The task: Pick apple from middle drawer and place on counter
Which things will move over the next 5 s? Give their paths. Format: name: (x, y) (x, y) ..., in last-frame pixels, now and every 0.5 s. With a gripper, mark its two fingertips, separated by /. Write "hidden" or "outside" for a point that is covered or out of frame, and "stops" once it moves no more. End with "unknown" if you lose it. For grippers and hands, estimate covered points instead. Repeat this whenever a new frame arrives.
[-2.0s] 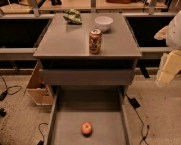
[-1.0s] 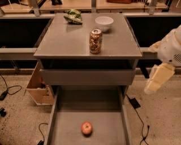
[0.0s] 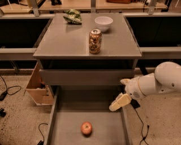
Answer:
red apple: (87, 128) (87, 128) (87, 128) (87, 128) (87, 128) (87, 128) (87, 128) (87, 128) (87, 127) (87, 125) (83, 117)
robot gripper with yellow fingers: (111, 109)/(121, 81) (109, 105)/(121, 78) (106, 114)/(117, 87) (103, 125)/(111, 97) (101, 129)/(107, 102) (96, 134)/(101, 106) (89, 140)/(92, 112) (87, 138)/(90, 115) (85, 136)/(87, 118) (84, 133)/(86, 118) (80, 126)/(82, 110)

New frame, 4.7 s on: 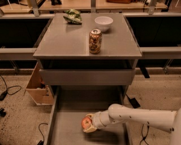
red apple: (87, 123) (81, 115) (78, 91) (77, 69) (71, 60) (61, 44) (58, 36) (59, 36) (60, 38) (60, 39) (60, 40)
robot gripper with yellow fingers: (84, 131)/(86, 116) (78, 123)/(80, 108) (75, 100)/(76, 85) (73, 78)/(75, 65) (66, 69)/(69, 56) (56, 51)/(59, 39) (52, 41)/(56, 31) (53, 40)/(57, 31) (54, 41)/(57, 33) (52, 42)/(58, 32) (48, 44)/(59, 27)

